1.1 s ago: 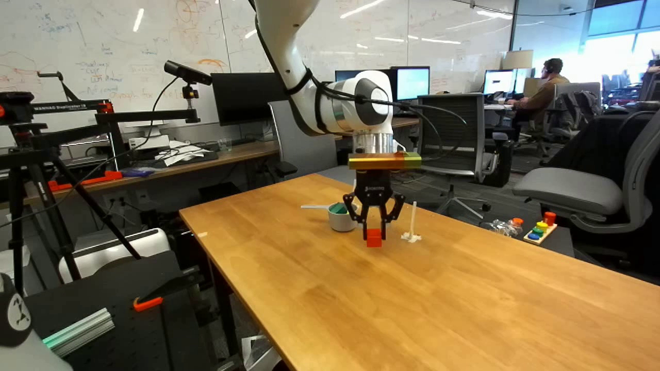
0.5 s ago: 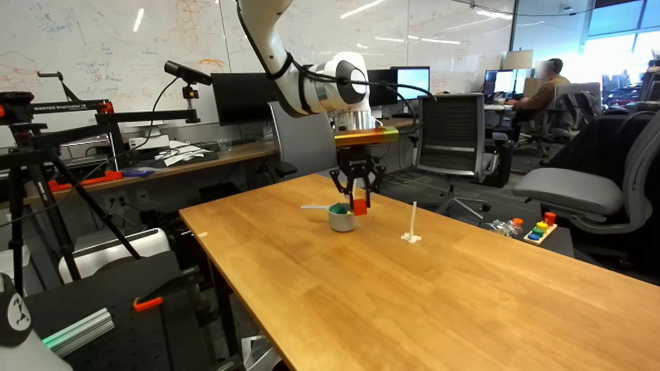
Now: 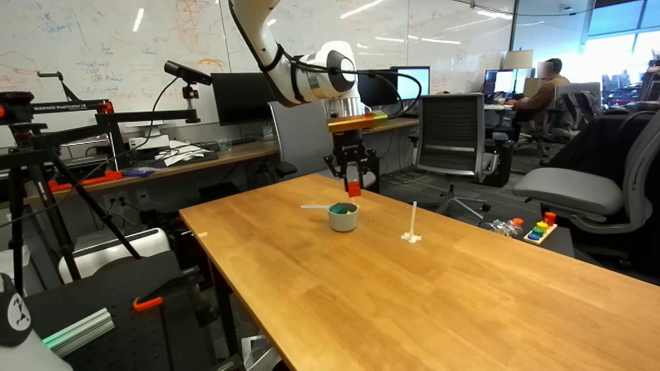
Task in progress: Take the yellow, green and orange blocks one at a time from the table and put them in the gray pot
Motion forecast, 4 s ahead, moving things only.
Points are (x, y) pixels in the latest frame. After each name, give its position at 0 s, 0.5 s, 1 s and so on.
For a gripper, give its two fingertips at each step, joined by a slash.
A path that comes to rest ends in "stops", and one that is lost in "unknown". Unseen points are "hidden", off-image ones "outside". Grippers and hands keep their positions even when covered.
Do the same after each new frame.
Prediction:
orange block: (354, 189) (352, 191) (350, 201) (350, 205) stops
gripper: (362, 189)/(349, 191) (359, 192)/(347, 194) (357, 202)/(344, 204) (357, 206)/(345, 208) (359, 205)/(345, 207) (367, 198)/(337, 203) (388, 189)/(356, 194) (419, 161)/(382, 168) (429, 154)/(390, 159)

